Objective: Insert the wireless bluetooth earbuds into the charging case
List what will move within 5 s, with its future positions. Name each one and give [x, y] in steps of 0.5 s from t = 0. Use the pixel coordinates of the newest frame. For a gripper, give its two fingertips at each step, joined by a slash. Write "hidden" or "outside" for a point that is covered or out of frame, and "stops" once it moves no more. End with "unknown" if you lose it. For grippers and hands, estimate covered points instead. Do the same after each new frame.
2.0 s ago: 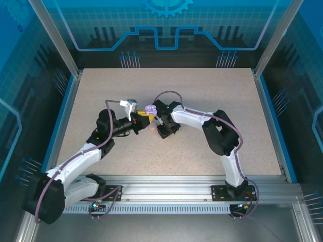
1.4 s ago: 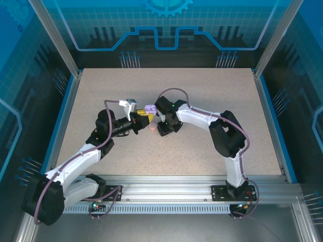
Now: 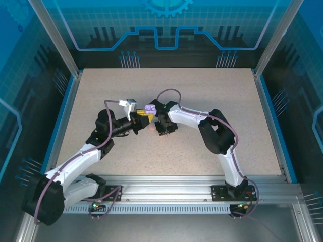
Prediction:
purple charging case: [150, 110] [150, 110] [150, 110] [150, 110] [150, 110] [151, 112] [154, 114] [158, 117] [164, 117] [167, 117] [168, 116]
robot's left gripper: [150, 113]/[152, 115] [150, 113]/[152, 115] [150, 113]/[152, 115] [150, 113]/[152, 115] [150, 113]/[151, 114] [151, 116]/[153, 117] [153, 117]/[155, 118] [158, 120]/[160, 121] [163, 120]/[165, 122] [167, 120]/[168, 122] [167, 118]/[168, 120]
robot's right gripper: [163, 133]/[168, 131] [164, 134]/[168, 132] [163, 134]/[167, 132] [164, 134]/[167, 132] [171, 131]/[175, 131] [179, 127]/[182, 127] [177, 120]/[181, 120] [176, 112]/[179, 112] [174, 107]/[177, 107] [168, 107]/[171, 107] [166, 108]/[169, 107]

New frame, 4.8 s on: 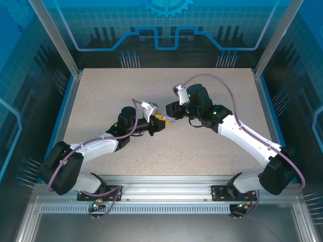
robot's left gripper: [167, 119]/[168, 121] [167, 117]/[168, 119] [167, 116]/[168, 118] [167, 116]/[169, 118] [167, 116]/[169, 118] [167, 115]/[169, 117] [167, 115]/[169, 117] [169, 116]/[170, 118] [171, 117]/[172, 120] [170, 116]/[172, 118] [158, 107]/[160, 108]
robot's right gripper: [166, 108]/[169, 107] [166, 108]/[169, 107] [166, 108]/[169, 107] [165, 109]/[169, 107] [165, 109]/[169, 108] [165, 110]/[169, 108] [169, 106]/[175, 104] [179, 107]/[184, 106] [176, 108]/[181, 107] [177, 109]/[181, 107] [183, 110]/[189, 109]

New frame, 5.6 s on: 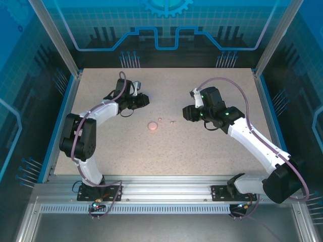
pink charging case: [152, 126] [152, 126] [152, 126] [152, 126] [152, 126] [152, 126] [152, 126] [152, 131] [152, 134] stops
robot's left gripper: [146, 102]/[149, 101] [144, 106]/[146, 105] [144, 109]/[147, 108] [137, 111]/[146, 107] [145, 108]/[150, 107] [151, 116]/[155, 115] [153, 121]/[156, 120] [152, 127]/[155, 126] [151, 130]/[154, 129] [149, 131]/[153, 130] [148, 133]/[152, 132]
robot's right gripper: [185, 112]/[190, 110] [184, 112]/[190, 111] [184, 113]/[190, 112] [183, 115]/[189, 113] [177, 120]/[182, 119] [172, 125]/[177, 124] [171, 126]/[176, 126] [168, 131]/[173, 130] [159, 138]/[163, 137] [156, 139]/[160, 138] [156, 136]/[160, 136]

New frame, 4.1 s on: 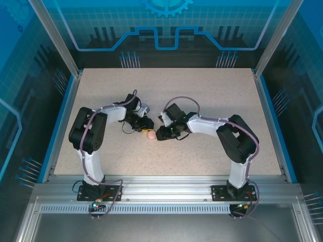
pink charging case: [151, 135] [151, 135] [151, 136] [152, 136] [152, 136] [151, 136] [151, 135] [151, 132] [151, 129] [153, 124] [158, 118]
robot's left gripper: [150, 130]/[153, 129] [149, 131]/[153, 130] [148, 133]/[152, 132] [145, 133]/[150, 131] [146, 135]/[151, 132] [146, 137]/[151, 134] [147, 136]/[151, 134] [149, 136]/[152, 134] [151, 136]/[153, 135] [151, 123]/[153, 123] [160, 117]/[161, 119]
robot's right gripper: [158, 138]/[162, 137] [155, 138]/[160, 137] [156, 136]/[160, 135] [156, 135]/[160, 134] [155, 134]/[159, 134] [155, 136]/[159, 137] [155, 136]/[158, 137] [154, 136]/[157, 136] [157, 135]/[160, 136] [170, 118]/[174, 117] [169, 120]/[171, 117]

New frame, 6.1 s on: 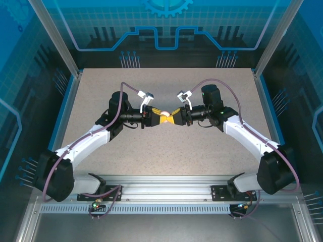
pink charging case: [165, 117] [166, 113] [166, 110] [167, 109] [167, 111] [167, 112] [167, 111] [168, 115] [168, 130] [169, 142] [167, 142]
robot's left gripper: [165, 116]/[166, 118] [166, 114]/[167, 116] [167, 108]/[168, 109] [167, 107]/[168, 109] [167, 110]/[168, 112] [168, 111]/[168, 113] [168, 110]/[168, 113] [168, 114]/[168, 116] [168, 133]/[169, 133] [169, 143]/[171, 142] [166, 141]/[172, 141]
robot's right gripper: [168, 119]/[168, 118] [168, 118]/[169, 116] [166, 120]/[168, 117] [167, 119]/[167, 116] [169, 117]/[169, 113] [169, 116]/[169, 115] [170, 115]/[170, 114] [173, 115]/[175, 112] [180, 123]/[185, 122] [180, 130]/[185, 130] [180, 131]/[184, 131]

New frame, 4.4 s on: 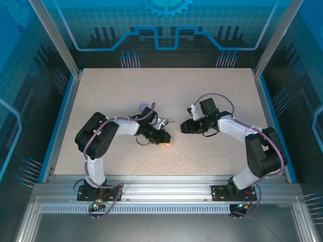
pink charging case: [169, 143] [168, 142] [167, 141] [167, 141] [167, 141] [166, 140] [166, 140] [168, 134] [170, 123] [173, 123] [174, 123]
robot's left gripper: [169, 143]/[171, 143] [166, 142]/[172, 141] [160, 140]/[167, 140] [157, 142]/[163, 140] [160, 141]/[165, 139] [162, 141]/[166, 139] [165, 141]/[167, 139] [167, 132]/[169, 132] [169, 121]/[170, 123] [172, 121]/[173, 124] [173, 122]/[174, 125]
robot's right gripper: [181, 130]/[185, 130] [180, 131]/[184, 131] [177, 134]/[181, 134] [171, 140]/[175, 141] [170, 140]/[174, 141] [170, 140]/[172, 140] [169, 139]/[171, 140] [177, 125]/[180, 125] [180, 120]/[181, 116] [178, 123]/[179, 119] [177, 123]/[177, 121]

